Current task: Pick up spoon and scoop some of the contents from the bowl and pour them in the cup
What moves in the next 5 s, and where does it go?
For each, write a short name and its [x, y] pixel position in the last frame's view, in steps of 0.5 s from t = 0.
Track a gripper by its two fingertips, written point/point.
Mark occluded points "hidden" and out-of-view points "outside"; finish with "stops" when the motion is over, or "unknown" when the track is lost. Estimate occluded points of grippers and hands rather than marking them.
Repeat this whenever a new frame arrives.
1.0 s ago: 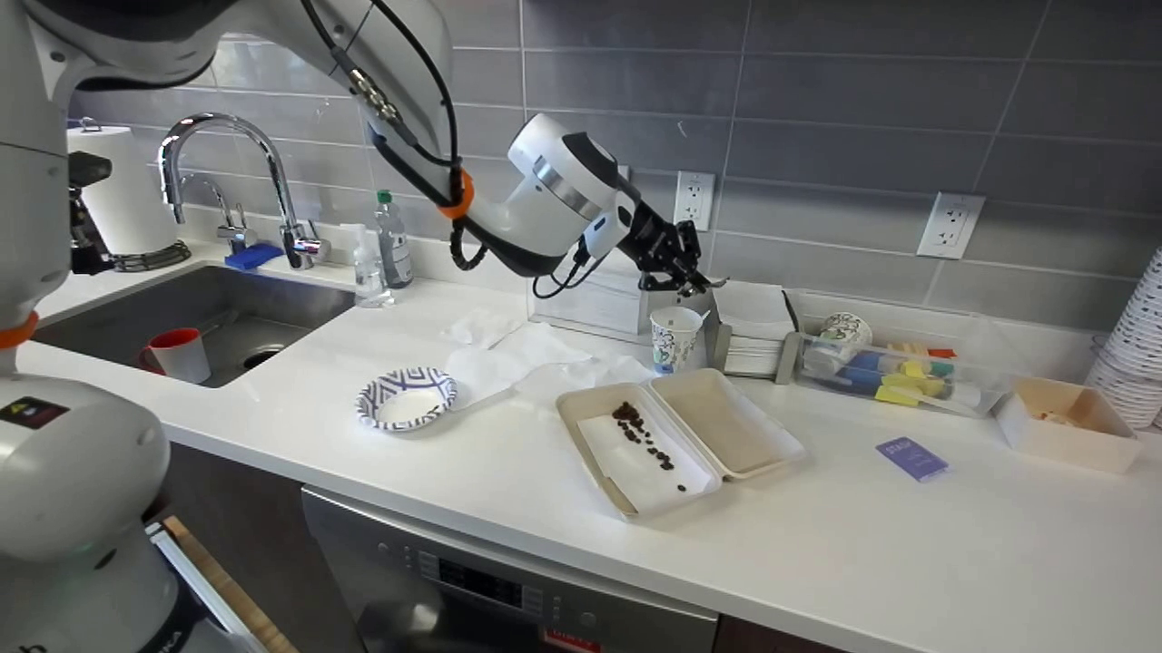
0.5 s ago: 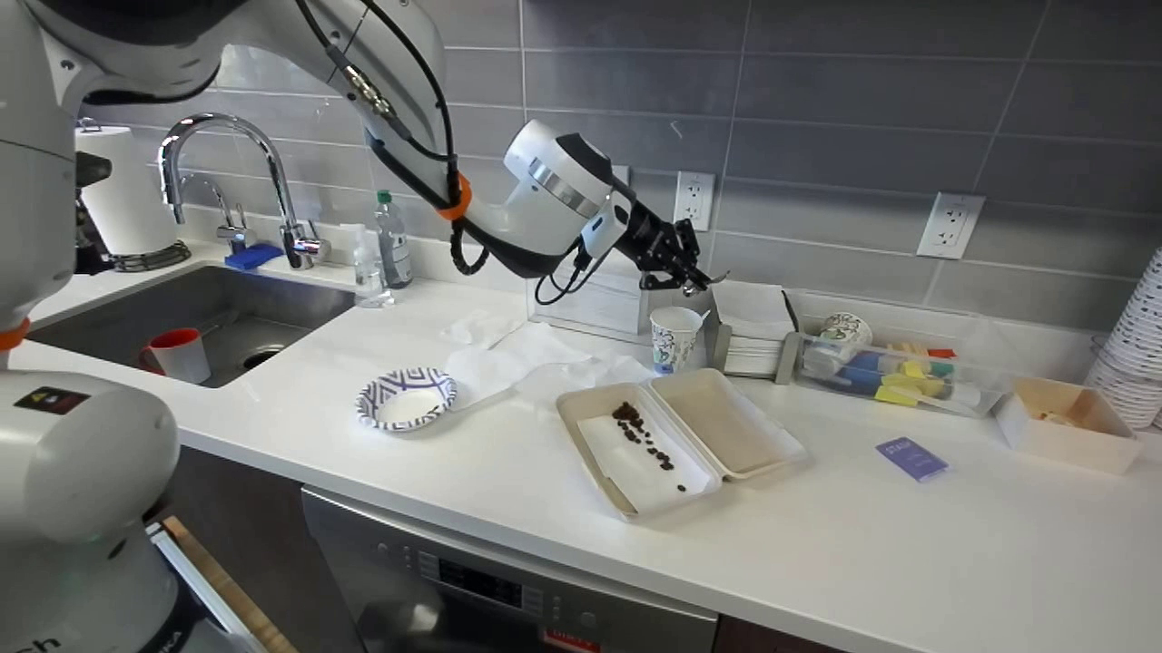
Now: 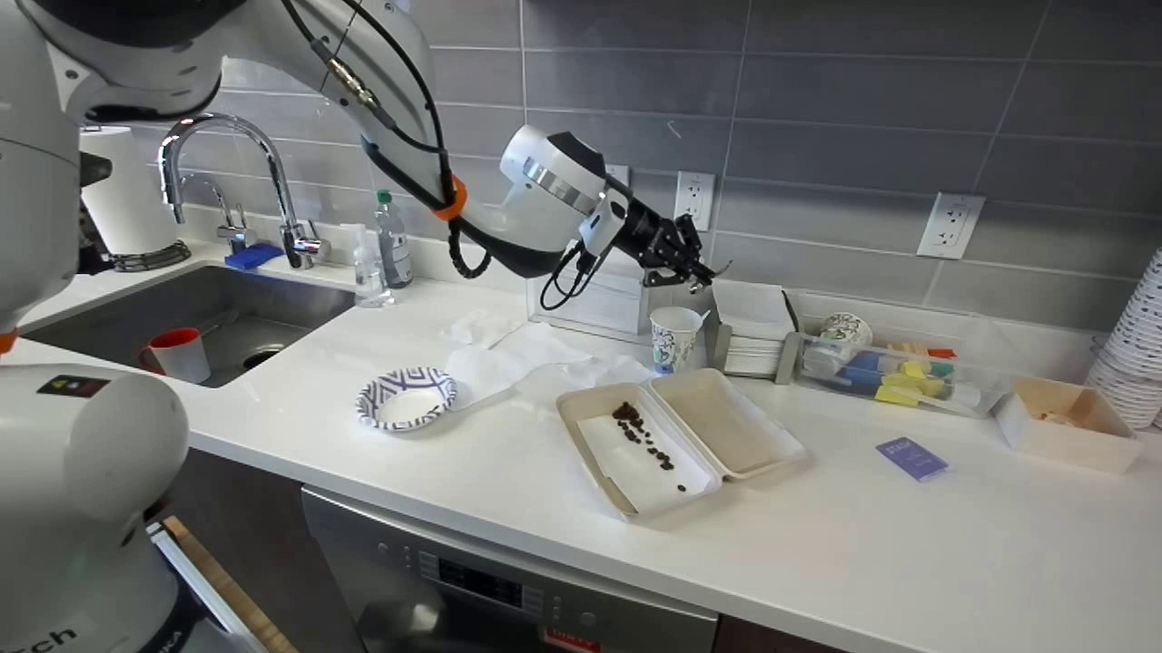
metal spoon: [708, 279] [706, 284] [705, 289] [702, 292] [634, 289] [571, 289] [532, 302] [502, 313] [507, 317] [511, 321] [515, 325]
gripper: [708, 281]/[710, 277] [709, 275]/[711, 271] [705, 296]/[707, 292] [705, 295]/[707, 290] [642, 282]/[644, 277] [555, 296]/[556, 292] [471, 316]/[472, 313] [509, 313]/[510, 309] [509, 308]/[511, 305] [509, 319]/[510, 316] [514, 331]/[515, 329]

